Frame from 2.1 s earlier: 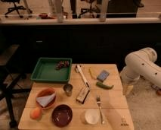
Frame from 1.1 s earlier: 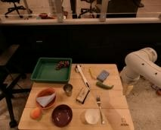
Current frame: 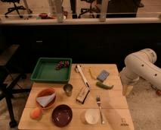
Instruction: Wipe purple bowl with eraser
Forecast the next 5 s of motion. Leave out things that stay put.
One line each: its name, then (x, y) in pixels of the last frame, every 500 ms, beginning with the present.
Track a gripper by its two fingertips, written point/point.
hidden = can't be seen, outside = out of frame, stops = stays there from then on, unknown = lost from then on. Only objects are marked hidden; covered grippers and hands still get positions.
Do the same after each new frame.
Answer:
robot's right gripper: (123, 94)/(118, 76) (115, 96)/(105, 79) (114, 95)/(100, 80) (115, 95)/(98, 83) (115, 95)/(98, 83) (106, 92)/(89, 82) (101, 92)/(85, 83) (95, 93)/(80, 86) (91, 93)/(76, 87) (91, 94)/(76, 87) (91, 95)/(76, 89)

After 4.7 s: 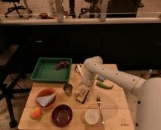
whiteboard eraser: (83, 95) (83, 95) (83, 95) (83, 95) (83, 95) (85, 93) (86, 90) (85, 92) (84, 96) (81, 97) (77, 97)
robot's right gripper: (91, 94)/(76, 88) (91, 95)/(77, 89) (91, 95)/(77, 89) (88, 95)/(79, 91) (84, 92)/(83, 91) (86, 90)/(85, 89) (88, 86)/(87, 85) (88, 87)/(87, 86) (86, 91)/(85, 90) (86, 91)/(85, 90) (84, 91)/(83, 91)

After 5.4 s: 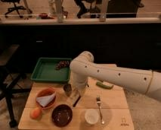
whiteboard eraser: (74, 98) (70, 101) (66, 107) (62, 113) (62, 114) (63, 114) (63, 113) (61, 116) (63, 115) (60, 113) (57, 116)
robot's right gripper: (77, 93)/(76, 92) (73, 96)/(72, 95) (70, 102)/(69, 101) (65, 107)/(64, 107) (64, 109)/(63, 108) (66, 108)/(65, 108) (66, 107)/(65, 107) (64, 110)/(63, 110) (67, 110)/(66, 109) (64, 106)/(63, 106) (60, 111)/(59, 110)

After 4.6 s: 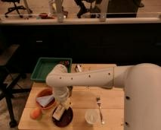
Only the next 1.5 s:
whiteboard eraser: (59, 112) (57, 117) (68, 116) (66, 114)
robot's right gripper: (62, 107)/(61, 106) (61, 111)/(60, 111) (71, 110)/(70, 109) (68, 109)/(67, 108)

